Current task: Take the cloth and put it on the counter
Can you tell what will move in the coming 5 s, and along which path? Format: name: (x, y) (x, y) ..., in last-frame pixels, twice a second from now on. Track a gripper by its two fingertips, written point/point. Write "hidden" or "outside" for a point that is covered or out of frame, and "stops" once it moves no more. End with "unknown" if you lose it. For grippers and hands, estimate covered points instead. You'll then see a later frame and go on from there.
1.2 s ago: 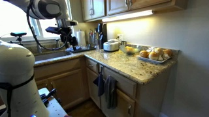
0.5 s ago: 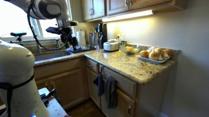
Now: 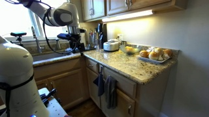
gripper: (82, 55)/(75, 53) (92, 63)/(85, 60) (93, 65)/(87, 63) (94, 69)/(88, 66) (96, 77)/(90, 73) (96, 77)/(91, 74) (97, 79)/(92, 75) (101, 81)/(95, 77) (101, 81)/(97, 78) (100, 79)/(99, 78) (99, 79)/(98, 78)

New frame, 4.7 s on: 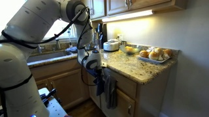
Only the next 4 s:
dark blue cloth pot holder: (100, 85) (98, 85) (95, 82) (96, 76) (99, 69) (103, 62) (108, 59) (111, 59) (113, 59)
gripper: (100, 79)/(99, 78) (98, 78)/(97, 78) (95, 75)/(94, 75) (95, 69)/(95, 68) (99, 59)/(98, 59) (107, 53)/(107, 52) (113, 54)/(112, 53) (116, 53)/(114, 53) (115, 51)/(110, 50)

